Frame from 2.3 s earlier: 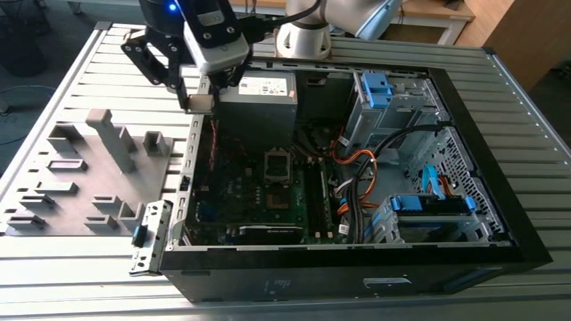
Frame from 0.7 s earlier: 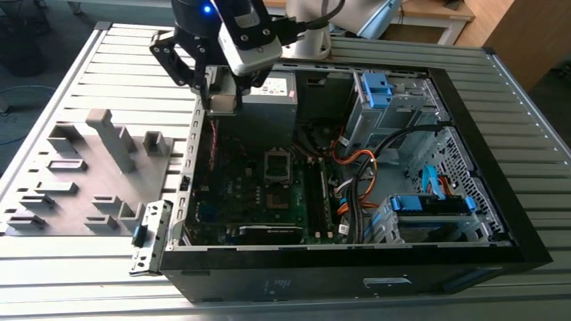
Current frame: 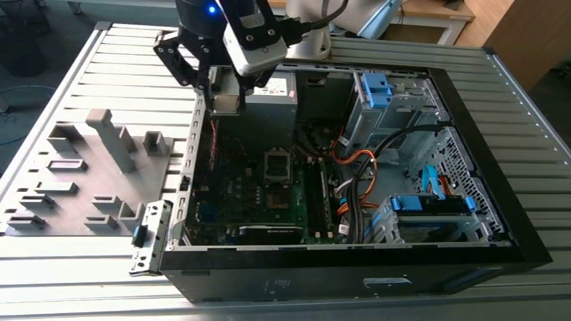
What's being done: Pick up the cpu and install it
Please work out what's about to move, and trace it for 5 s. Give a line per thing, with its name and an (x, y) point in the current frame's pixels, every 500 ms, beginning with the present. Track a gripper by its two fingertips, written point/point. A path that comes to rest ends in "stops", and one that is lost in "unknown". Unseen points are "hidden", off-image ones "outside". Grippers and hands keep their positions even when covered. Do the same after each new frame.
square silver CPU chip: (225, 105) (228, 105) (230, 105) (230, 105) (231, 105) (234, 105) (242, 105) (251, 105) (261, 106) (269, 107) (274, 107)
gripper: (243, 105)/(215, 105) (245, 106)/(217, 105) (247, 106)/(219, 105) (247, 106)/(219, 105) (247, 106)/(219, 105) (251, 106)/(223, 105) (259, 106)/(231, 105) (269, 106)/(242, 106) (280, 107)/(253, 106) (288, 107)/(261, 107) (289, 107)/(262, 107)

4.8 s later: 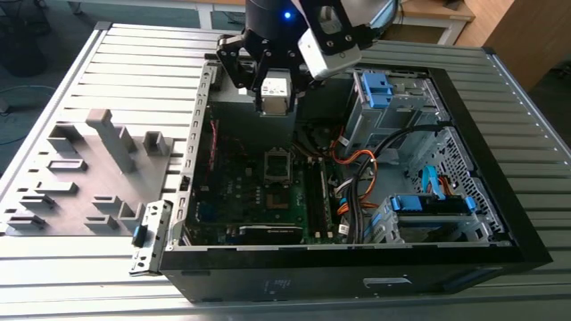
square silver CPU chip: (274, 107) (274, 107) (274, 109) (274, 112) (273, 117) (273, 122) (273, 126) (273, 130) (272, 134) (272, 136) (272, 139)
gripper: (289, 107)/(262, 107) (289, 107)/(262, 107) (289, 109)/(262, 108) (289, 114)/(262, 113) (288, 118)/(262, 118) (287, 123)/(262, 123) (287, 127)/(262, 127) (286, 131)/(262, 131) (286, 134)/(262, 134) (286, 137)/(262, 136) (285, 140)/(262, 140)

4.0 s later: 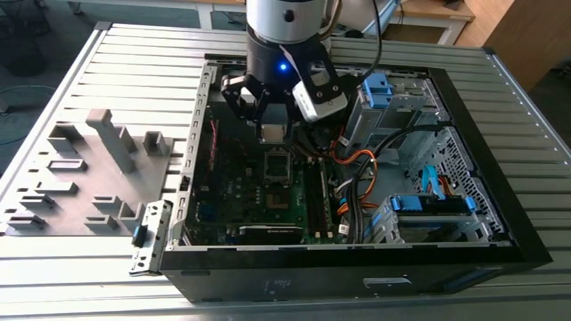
square silver CPU chip: (272, 134) (272, 136) (272, 139) (272, 141) (272, 144) (272, 146) (272, 148) (272, 150) (272, 152) (272, 154) (272, 156)
gripper: (286, 134)/(262, 134) (286, 137)/(262, 136) (285, 140)/(262, 140) (285, 143)/(262, 142) (285, 144)/(261, 144) (285, 146)/(261, 146) (284, 149)/(261, 149) (284, 150)/(261, 150) (284, 151)/(261, 151) (284, 154)/(261, 154) (284, 156)/(261, 156)

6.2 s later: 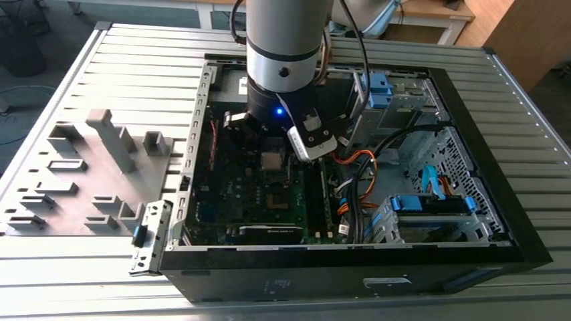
square silver CPU chip: (271, 161) (271, 163) (272, 165) (273, 168) (275, 170) (276, 173) (277, 176) (277, 178) (277, 181) (277, 185) (277, 188)
gripper: (284, 162)/(261, 161) (284, 164)/(262, 162) (285, 166)/(262, 165) (288, 168)/(266, 167) (291, 170)/(268, 169) (291, 175)/(268, 174) (290, 177)/(268, 176) (290, 179)/(268, 178) (290, 182)/(268, 181) (289, 185)/(267, 185) (289, 189)/(267, 189)

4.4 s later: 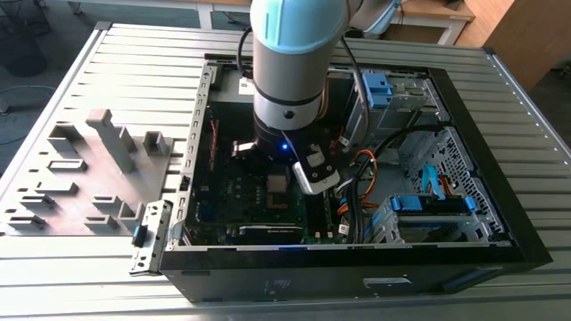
square silver CPU chip: (277, 185) (277, 188) (277, 189) (277, 189) (277, 189) (277, 188) (277, 189) (277, 191) (276, 193) stops
gripper: (289, 185)/(267, 184) (289, 188)/(267, 188) (289, 189)/(267, 189) (289, 189)/(267, 189) (289, 188)/(267, 188) (289, 188)/(267, 188) (289, 189)/(267, 189) (289, 191)/(267, 191) (288, 193)/(267, 193) stops

